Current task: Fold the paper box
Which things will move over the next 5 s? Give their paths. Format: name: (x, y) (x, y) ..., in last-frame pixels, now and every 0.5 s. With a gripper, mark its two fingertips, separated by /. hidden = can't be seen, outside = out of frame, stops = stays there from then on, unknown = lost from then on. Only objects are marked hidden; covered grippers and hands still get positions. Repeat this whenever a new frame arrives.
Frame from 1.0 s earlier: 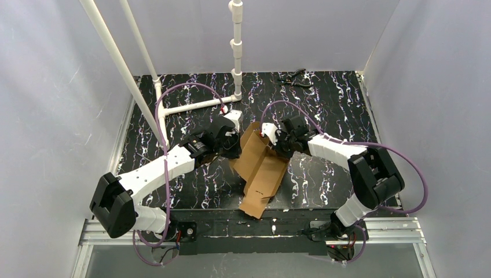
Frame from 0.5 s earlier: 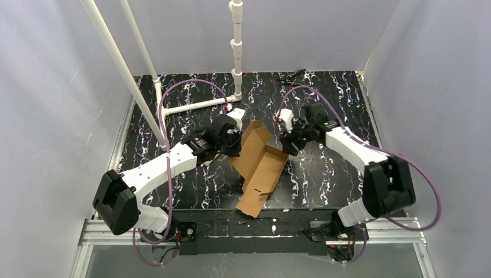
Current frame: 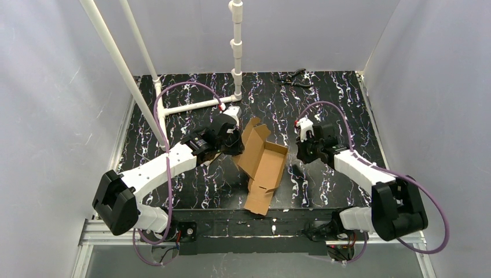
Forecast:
robot's left gripper: (243, 147)/(243, 147) (259, 153)/(259, 153) (254, 150)/(255, 150) (255, 148)/(256, 147) (256, 146)/(257, 145) (256, 148)/(257, 148) (253, 149)/(253, 149) (252, 149)/(255, 149) (223, 147)/(233, 146) (226, 162)/(234, 161) (245, 155)/(249, 154)
robot's right gripper: (298, 156)/(298, 156) (283, 150)/(283, 150) (293, 148)/(293, 148) (294, 148)/(294, 148) (300, 148)/(300, 148) (289, 145)/(289, 145) (280, 150)/(289, 137) (278, 153)/(280, 148) (279, 149)/(279, 149) (278, 154)/(279, 152) (284, 147)/(288, 138)

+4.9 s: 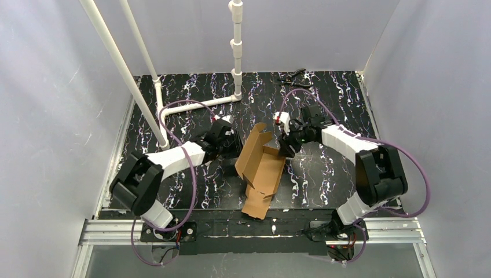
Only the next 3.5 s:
brown cardboard box: (261, 168) (261, 168) (268, 171) (279, 176) (279, 176) (278, 176) (272, 170) (267, 152)
robot's left gripper: (241, 154)/(246, 153) (252, 154)/(254, 154) (262, 155)/(262, 155) (259, 158)/(261, 158) (250, 159)/(253, 158) (231, 163)/(248, 158) (224, 178)/(237, 171) (224, 181)/(236, 173)
robot's right gripper: (278, 155)/(281, 146) (302, 151)/(302, 151) (285, 159)/(285, 159) (291, 151)/(292, 151) (281, 147)/(284, 131) (275, 154)/(275, 149) (284, 144)/(284, 144) (290, 139)/(296, 137)

